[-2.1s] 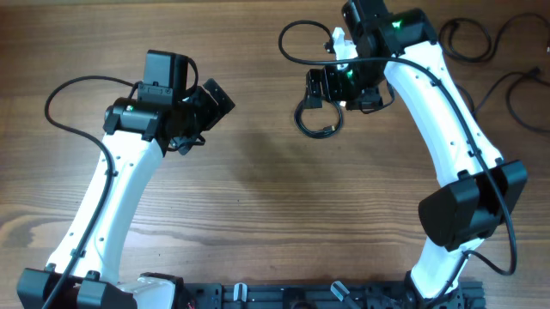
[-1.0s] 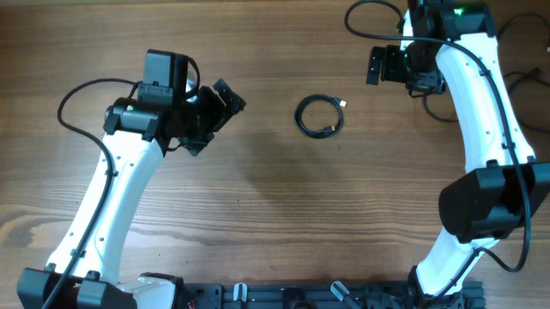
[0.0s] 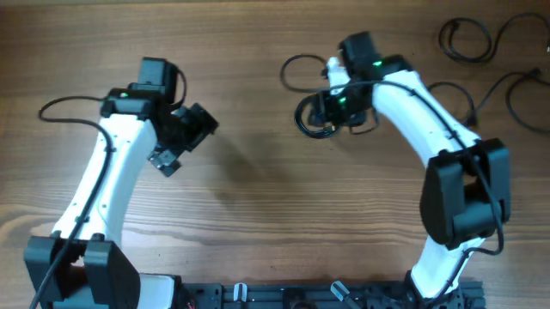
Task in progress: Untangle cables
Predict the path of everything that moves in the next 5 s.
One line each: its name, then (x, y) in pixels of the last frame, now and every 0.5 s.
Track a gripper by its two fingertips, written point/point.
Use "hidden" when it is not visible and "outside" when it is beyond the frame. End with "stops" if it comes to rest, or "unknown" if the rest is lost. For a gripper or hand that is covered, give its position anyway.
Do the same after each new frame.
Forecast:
coiled black USB cable: (319, 117) (319, 117) (316, 119) (314, 123) (314, 128) (318, 135) (322, 142) (316, 144) (292, 124) (302, 120) (264, 132)
robot's left gripper: (183, 163)/(214, 132) (154, 177)/(181, 141) (154, 175)/(181, 139) (154, 174)/(181, 138) (154, 172)/(180, 137) (166, 166)/(193, 132) (191, 162)/(223, 133) (191, 160)/(223, 131) (221, 158)/(252, 131) (229, 153)/(262, 133) (226, 152)/(261, 135)
robot's right gripper: (311, 121)/(333, 121) (294, 127)/(312, 125) (299, 132)/(307, 131) (290, 140)/(307, 137) (303, 146)/(311, 144) (285, 141)/(286, 141) (343, 119)/(365, 119) (341, 139)/(341, 139) (304, 118)/(305, 118) (316, 120)/(317, 120) (275, 131)/(276, 131)

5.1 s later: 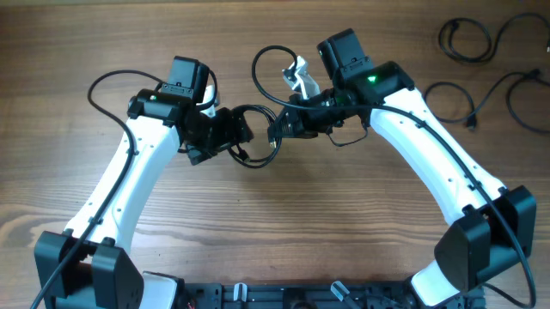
coiled black USB cable: (254, 136) (225, 155) (196, 175) (196, 175) (196, 175) (196, 175) (199, 162) (236, 125) (235, 150) (239, 147) (244, 144)
robot's left gripper: (220, 151)/(253, 136) (192, 164)/(219, 147) (179, 160)/(191, 152) (156, 170)/(183, 155) (157, 161)/(190, 144) (184, 165)/(197, 144) (202, 134)/(202, 134) (234, 97)/(234, 97) (227, 116)/(227, 116) (239, 111)/(239, 111) (209, 124)/(213, 117)
robot's right gripper: (272, 132)/(272, 132) (299, 135)/(300, 135) (326, 122)/(330, 123) (302, 128)/(324, 129) (298, 125)/(322, 125) (298, 125)/(322, 125) (297, 126)/(321, 125) (281, 123)/(303, 123) (282, 120)/(304, 119) (267, 137)/(279, 134) (302, 131)/(302, 131)

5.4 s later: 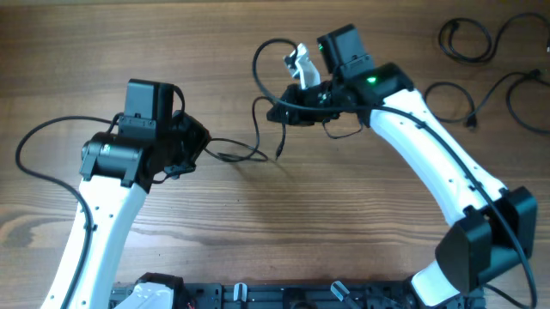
coiled black USB cable: (247, 142) (261, 135) (289, 134) (289, 137) (281, 139) (272, 141) (260, 131) (251, 116) (263, 119) (298, 133) (304, 138)
robot's left gripper: (198, 146)/(206, 135) (232, 166)/(244, 157) (191, 169)/(202, 161) (221, 165)/(238, 151) (214, 172)/(246, 144) (208, 170)/(241, 143) (227, 165)/(251, 143) (212, 167)/(231, 152) (170, 172)/(189, 155) (169, 171)/(190, 151) (205, 156)/(227, 135)
robot's right gripper: (270, 117)/(271, 117) (266, 86)/(266, 86) (371, 93)/(372, 93) (319, 102)/(319, 102) (305, 106)/(306, 106) (290, 104)/(291, 104) (264, 102)/(264, 103) (272, 71)/(272, 71) (352, 87)/(353, 87) (396, 95)/(397, 96) (346, 87)/(346, 88)

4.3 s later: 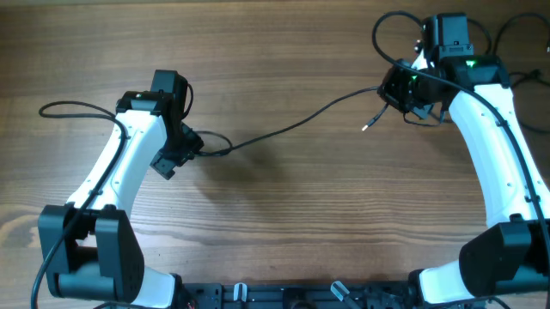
coiled black USB cable: (273, 133) (336, 133) (255, 146) (258, 112) (266, 112) (259, 114) (263, 128) (277, 151) (314, 149) (356, 143) (412, 138)
robot's left gripper: (171, 171)/(189, 154) (173, 169)/(193, 149) (223, 159)/(249, 137) (230, 166)/(256, 150) (227, 154)/(253, 139) (231, 143)/(240, 138) (196, 155)/(199, 153) (192, 161)/(192, 161) (184, 164)/(190, 158) (188, 161)/(193, 157) (189, 158)/(194, 154)
robot's right gripper: (385, 96)/(386, 96) (394, 96)/(395, 96) (262, 100)/(263, 100) (278, 50)/(278, 50) (284, 60)/(284, 60) (273, 75)/(273, 76) (282, 86)/(282, 86) (375, 104)/(376, 104) (417, 112)/(417, 112) (424, 110)/(424, 110) (503, 97)/(503, 97)

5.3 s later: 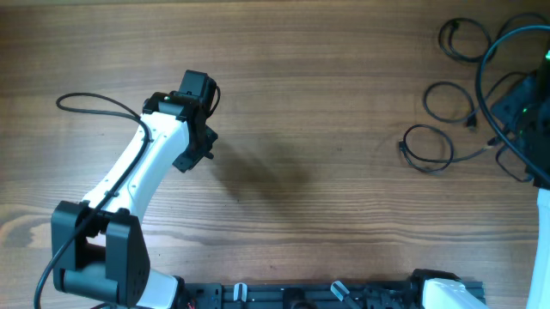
coiled black USB cable: (441, 149) (473, 161) (492, 176) (525, 183) (504, 176) (502, 183) (500, 180) (499, 176) stops
robot's left gripper: (189, 159)/(194, 153) (188, 160)/(195, 153) (188, 163)/(196, 155) (189, 159)/(198, 150) (189, 158)/(199, 147) (189, 157)/(199, 147) (189, 157)/(199, 147) (189, 157)/(199, 146) (189, 156)/(200, 146) (181, 167)/(209, 138) (181, 168)/(210, 138)
robot's right gripper: (530, 104)/(530, 104) outside outside outside (540, 184)/(540, 185) outside (516, 177)/(526, 203) (491, 118)/(507, 156) (504, 129)/(522, 169) (464, 101)/(483, 133) (350, 144)/(385, 149)

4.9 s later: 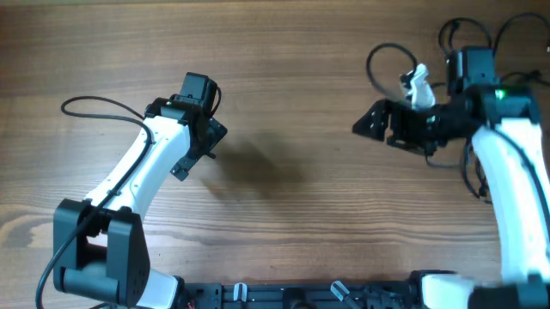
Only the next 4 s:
robot's right gripper: (355, 129)/(388, 141) (361, 151)/(401, 154) (370, 143)/(413, 141) (365, 153)/(408, 137) (376, 169)/(421, 154) (380, 163)/(427, 149) (390, 160)/(438, 155) stops

